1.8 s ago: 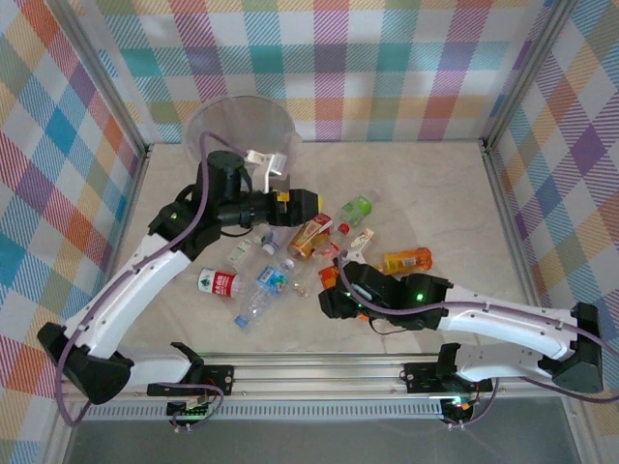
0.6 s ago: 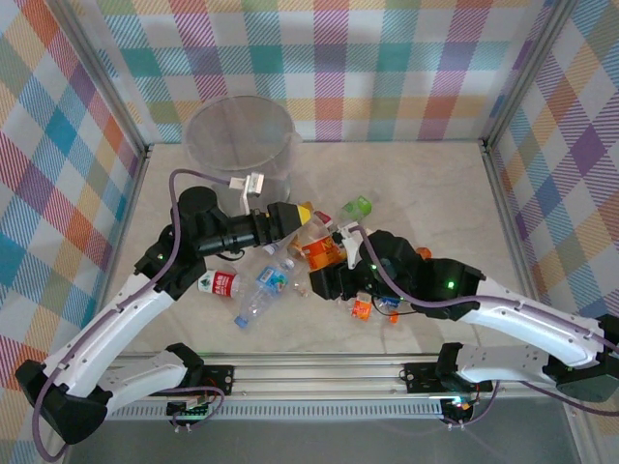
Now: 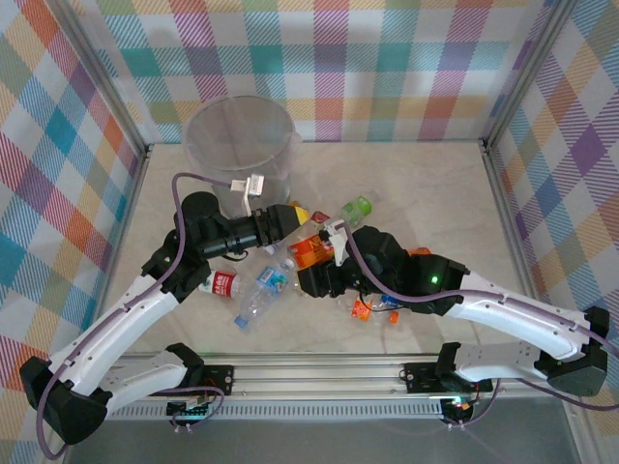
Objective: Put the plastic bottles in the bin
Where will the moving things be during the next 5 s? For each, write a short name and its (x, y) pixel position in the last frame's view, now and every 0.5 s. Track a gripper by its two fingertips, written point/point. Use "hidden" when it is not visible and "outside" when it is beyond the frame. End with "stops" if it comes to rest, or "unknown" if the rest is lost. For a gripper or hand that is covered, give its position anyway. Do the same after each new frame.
orange-label bottle with gold cap: (306, 242) (305, 240) (305, 240) (306, 235) (293, 197) (269, 145) (248, 124) (245, 139) (245, 144) hidden hidden
robot's left gripper: (301, 219)/(309, 216) (305, 225)/(313, 221) (309, 232)/(316, 230) (310, 232)/(318, 231) (300, 187)/(317, 189) (258, 128)/(278, 128) (235, 113)/(254, 111) (236, 135)/(255, 134) (234, 147)/(255, 145) (229, 148)/(258, 144) (228, 132)/(261, 124)
robot's right gripper: (298, 273)/(315, 262) (298, 270)/(315, 260) (298, 269)/(315, 258) (295, 272)/(322, 257) (322, 280)/(349, 259) (330, 283)/(358, 262) (326, 284)/(356, 264) (324, 285)/(355, 265) (330, 279)/(362, 262) (343, 279)/(376, 265) (349, 287)/(383, 274)

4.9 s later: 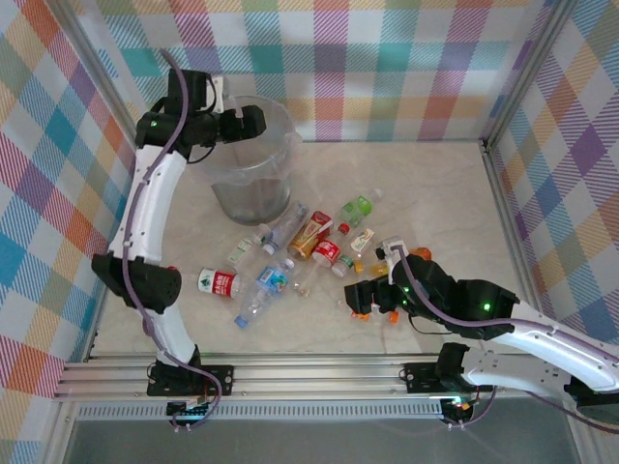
clear bottle with orange label and cap: (366, 310) (366, 310) (366, 310) (366, 310) (366, 310) (366, 310) (366, 310) (366, 310) (361, 309) (358, 305) (356, 302)
blue-label bottle with white cap: hidden hidden (383, 295) (383, 295) (383, 295) (383, 295) (383, 295) (383, 295) hidden hidden (395, 285)
robot's left gripper: (224, 130)/(258, 123) (281, 176)/(305, 175) (300, 201)/(320, 211) (306, 206)/(326, 218) stops
robot's right gripper: (349, 286)/(382, 272) (350, 295)/(384, 284) (363, 302)/(399, 299) (354, 310)/(389, 307) (355, 303)/(389, 310) (361, 304)/(392, 319) (359, 298)/(389, 316) (355, 302)/(385, 321) (348, 291)/(375, 311) stops

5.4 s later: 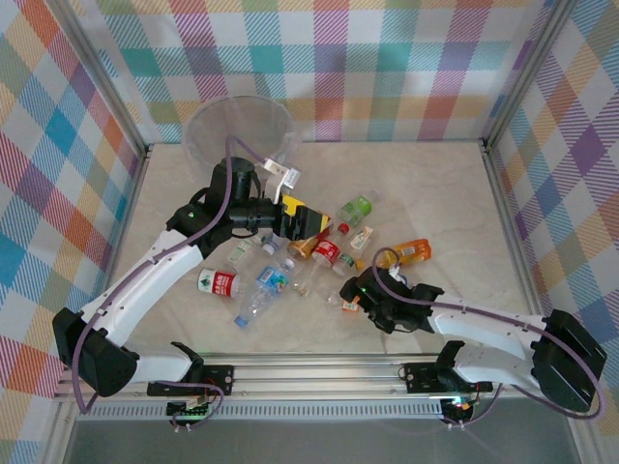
clear bottle with orange label and cap: (355, 303) (357, 303) (343, 297) (342, 298) (339, 302) (337, 304) (347, 285) (357, 267) (362, 246) (352, 232) (350, 228)
blue-label bottle with white cap: (395, 285) hidden hidden hidden (384, 280) (383, 283) (381, 290) (380, 297) (378, 303) (380, 296) (382, 290)
robot's left gripper: (305, 207)/(326, 220) (305, 207)/(326, 220) (305, 207)/(326, 220) (305, 208)/(326, 221) (305, 208)/(326, 221) (305, 208)/(326, 221) (305, 208)/(326, 221) (307, 211)/(327, 225) (326, 224)/(340, 237) (340, 235)/(351, 247) (346, 243)/(355, 252)
robot's right gripper: (347, 293)/(374, 314) (353, 282)/(376, 306) (341, 282)/(363, 298) (339, 281)/(367, 299) (329, 287)/(354, 309) (332, 289)/(352, 306) (335, 279)/(350, 288) (346, 270)/(361, 275) (361, 226)/(377, 228) (349, 210)/(364, 214) (350, 204)/(363, 209)

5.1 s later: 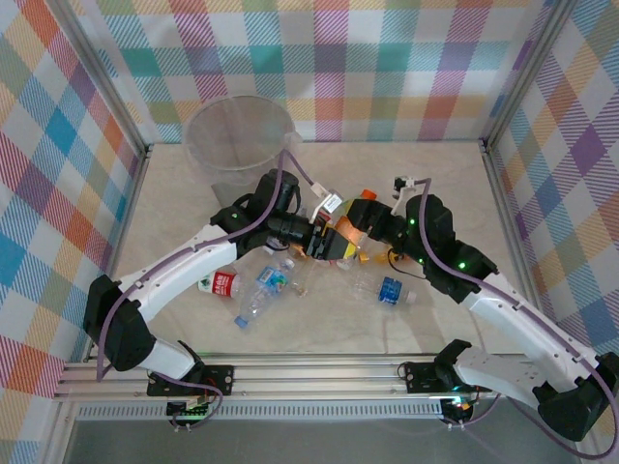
clear bottle with orange label and cap: (350, 227) (350, 229) (338, 204) (318, 162) (278, 122) (248, 119) hidden hidden hidden hidden hidden
robot's left gripper: (347, 243)/(354, 251) (346, 244)/(353, 251) (338, 238)/(347, 244) (309, 167)/(325, 175) (261, 134)/(280, 137) (239, 141)/(257, 140) (239, 160)/(258, 158) (233, 156)/(263, 153) (234, 155)/(267, 152) (311, 209)/(330, 221) (329, 229)/(345, 248)
robot's right gripper: (351, 204)/(364, 209) (347, 205)/(368, 214) (364, 237)/(386, 236) (363, 254)/(386, 247) (363, 260)/(388, 253) (363, 258)/(390, 253) (358, 262)/(386, 258) (360, 262)/(388, 258) (360, 269)/(389, 265) (368, 279)/(401, 281) (370, 288)/(402, 303)

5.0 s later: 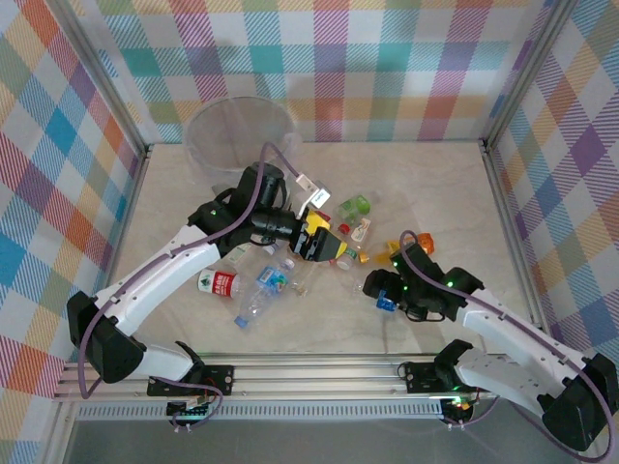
blue-label bottle with white cap: (378, 297) (378, 296) (377, 287) (379, 284) (379, 287) (374, 283) (376, 283) (381, 284) (384, 268) (388, 252) (366, 231)
robot's left gripper: (329, 229)/(345, 248) (329, 229)/(346, 248) (328, 230)/(345, 250) (328, 231)/(345, 250) (330, 232)/(346, 252) (330, 232)/(346, 252) (330, 232)/(346, 252) (330, 232)/(346, 252) (331, 233)/(346, 253) (333, 233)/(349, 252) (340, 238)/(356, 253)
robot's right gripper: (370, 288)/(402, 303) (374, 281)/(395, 309) (368, 272)/(384, 303) (372, 269)/(389, 298) (380, 271)/(401, 297) (363, 273)/(387, 292) (370, 274)/(396, 292) (377, 270)/(398, 285) (376, 267)/(394, 279) (380, 233)/(399, 242) (362, 211)/(377, 219)

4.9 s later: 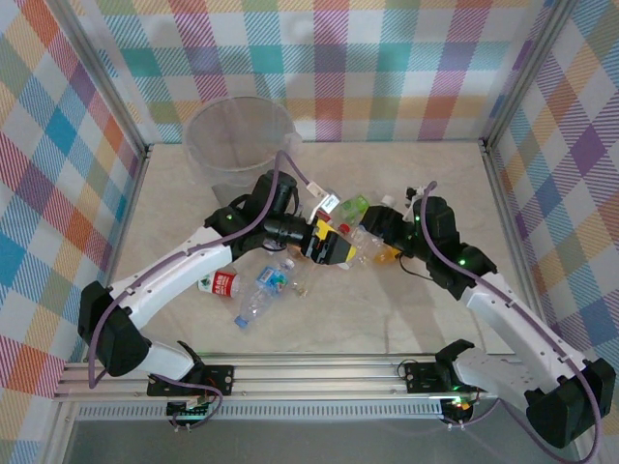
blue-label bottle with white cap: (368, 233) (354, 224) (350, 224) (349, 224) (347, 219) (302, 164) (261, 127) (238, 125) (235, 132) (240, 148) (250, 170)
robot's left gripper: (338, 237)/(354, 252) (341, 239)/(358, 252) (343, 241)/(355, 248) (343, 241)/(354, 249) (335, 237)/(347, 245) (297, 178)/(314, 186) (243, 139)/(263, 139) (232, 146)/(252, 143) (227, 153)/(247, 150) (221, 154)/(245, 149) (220, 153)/(247, 147)
robot's right gripper: (366, 214)/(381, 222) (351, 203)/(364, 212) (347, 204)/(360, 212) (349, 205)/(371, 218) (362, 238)/(383, 239) (359, 250)/(381, 247) (356, 251)/(379, 249) (357, 252)/(381, 250) stops

